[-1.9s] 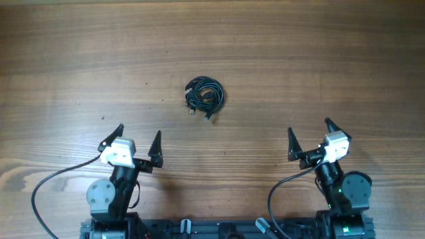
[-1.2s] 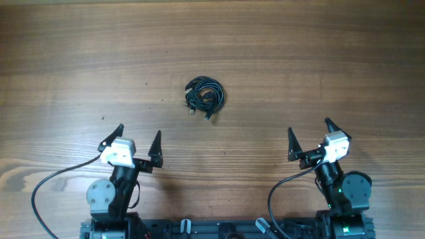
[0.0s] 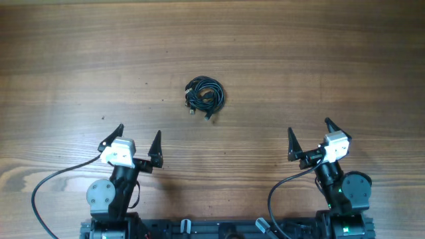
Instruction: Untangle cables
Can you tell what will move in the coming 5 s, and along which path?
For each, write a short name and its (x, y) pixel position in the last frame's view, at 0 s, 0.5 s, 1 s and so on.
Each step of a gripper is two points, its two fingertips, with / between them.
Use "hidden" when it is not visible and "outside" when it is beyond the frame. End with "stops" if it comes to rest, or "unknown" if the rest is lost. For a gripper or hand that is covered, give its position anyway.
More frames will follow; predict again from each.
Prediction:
black cable bundle: (205, 96) (205, 96) (205, 96) (205, 96) (205, 96) (205, 96) (205, 96) (205, 96) (214, 89) (212, 46) (216, 52)
robot's left gripper: (123, 125)/(158, 131) (123, 125)/(158, 131) (123, 125)/(158, 131) (120, 125)/(155, 130) (115, 87)/(152, 92) (176, 65)/(207, 76) (183, 88)/(197, 81) (195, 72)/(211, 80) (204, 80)/(204, 80) (197, 55)/(198, 55) (202, 59)/(202, 59)
robot's right gripper: (290, 129)/(325, 119) (290, 129)/(325, 119) (290, 129)/(325, 119) (284, 134)/(316, 122) (295, 120)/(332, 108) (281, 83)/(312, 81) (271, 74)/(298, 77) (271, 74)/(298, 78) (271, 73)/(298, 77) (236, 62)/(258, 64) (231, 61)/(250, 61)

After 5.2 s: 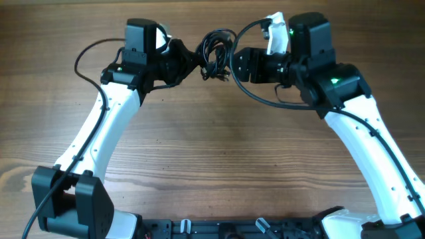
black cable bundle: (217, 54) (221, 57) (211, 46) (220, 48) (230, 64) (226, 72) (211, 77) (209, 78) (210, 79) (206, 74) (193, 60)
robot's left gripper: (201, 59)/(201, 59) (205, 54)/(205, 54) (194, 47)/(194, 47) (205, 53)/(205, 53) (212, 61)/(212, 61) (188, 68)/(198, 59) (175, 66)/(197, 51) (190, 70)/(204, 64) (205, 75)/(214, 73) (213, 77)/(214, 77) (194, 68)/(194, 67)
robot's right gripper: (228, 61)/(245, 61) (225, 66)/(241, 67) (227, 64)/(242, 65) (227, 52)/(236, 54) (245, 68)/(248, 69) (237, 78)/(240, 78) (221, 78)/(224, 78) (219, 81)/(221, 81) (215, 83)/(217, 82) (221, 81)/(224, 82) (229, 84)/(255, 85)

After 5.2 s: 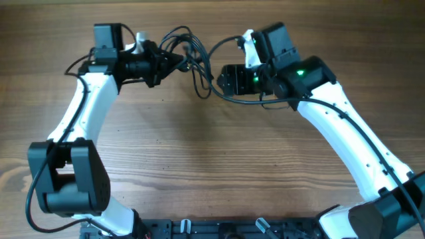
black cable bundle: (188, 55) (195, 53) (201, 51) (199, 63) (194, 77) (201, 83) (212, 85) (221, 87) (224, 85) (222, 80) (222, 73)
robot's left gripper: (183, 61)/(183, 60) (187, 62)/(187, 61) (194, 65)/(194, 64) (194, 66)/(194, 64) (177, 83)/(178, 83) (175, 85)/(176, 85) (196, 85)/(197, 85) (200, 83)/(201, 82) (209, 80)/(209, 80) (190, 83)/(191, 83) (191, 80)/(191, 79)
robot's right gripper: (217, 80)/(242, 78) (205, 74)/(227, 68) (220, 58)/(221, 58) (253, 58)/(253, 58) (282, 55)/(287, 54) (242, 63)/(268, 59) (203, 63)/(222, 61) (197, 74)/(209, 77) (213, 65)/(213, 65) (239, 46)/(239, 46) (264, 54)/(264, 54)

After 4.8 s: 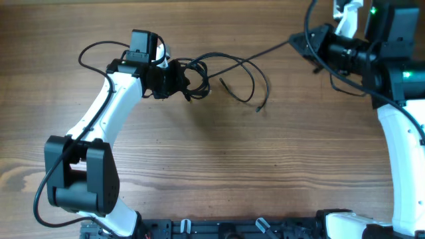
black cable bundle: (220, 76) (226, 68) (222, 76) (220, 82) (213, 66) (205, 36) (208, 59) (202, 77) (195, 74) (194, 74) (203, 77)
robot's left gripper: (187, 83)/(188, 83) (209, 70)/(209, 70) (206, 70)/(206, 70) (198, 80)/(198, 80) (200, 60)/(200, 60) (197, 33)/(197, 33) (198, 66)/(198, 65) (193, 79)/(193, 79) (181, 71)/(181, 71) (180, 73)/(181, 72) (194, 84)/(194, 84)
robot's right gripper: (290, 41)/(290, 41) (238, 58)/(238, 58) (199, 71)/(217, 72) (215, 72)/(236, 74) (209, 79)/(228, 76) (205, 77)/(220, 75) (229, 62)/(243, 63) (217, 84)/(232, 81) (205, 93)/(217, 87) (214, 91)/(215, 91) (213, 60)/(214, 60)

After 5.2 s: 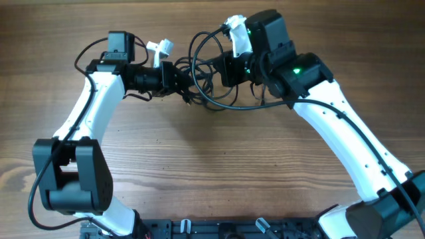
black cable bundle: (206, 78) (199, 75) (193, 75) (192, 74) (195, 71) (198, 69) (200, 68) (202, 66) (199, 64) (193, 62) (199, 73)
robot's left gripper: (194, 82)/(195, 82) (191, 80)/(191, 80) (187, 79)/(187, 79) (191, 73)/(191, 73) (186, 69)/(186, 68) (187, 69)/(187, 69) (187, 67)/(187, 67) (184, 63)/(184, 63) (188, 66)/(188, 66) (177, 66)/(177, 66) (192, 78)/(192, 78)
robot's right gripper: (216, 64)/(216, 64) (207, 73)/(207, 72) (190, 74)/(190, 74) (180, 69)/(206, 67) (194, 71)/(224, 71) (192, 76)/(214, 74) (187, 73)/(200, 73) (184, 68)/(191, 68) (200, 72)/(200, 72) (224, 78)/(226, 77) (212, 74)/(224, 69)

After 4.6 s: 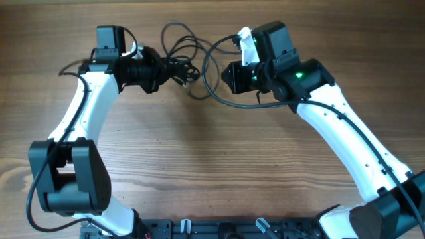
black cable bundle: (191, 62) (201, 76) (203, 75) (205, 73) (207, 68) (209, 70) (210, 69) (208, 66) (205, 64) (202, 61) (199, 51)
robot's left gripper: (179, 69)/(179, 69) (193, 80)/(193, 80) (201, 86)/(202, 86) (202, 84)/(202, 84) (207, 67)/(207, 67) (209, 67)/(209, 67) (204, 64)/(205, 64) (199, 61)/(199, 61) (187, 50)/(187, 50) (187, 50)/(186, 50) (183, 47)/(183, 47)
robot's right gripper: (222, 76)/(227, 75) (211, 71)/(223, 66) (207, 74)/(209, 73) (209, 74)/(209, 74) (205, 65)/(205, 65) (211, 66)/(212, 66) (206, 70)/(230, 68) (213, 73)/(237, 72) (191, 75)/(210, 74) (185, 64)/(199, 65) (181, 50)/(203, 52)

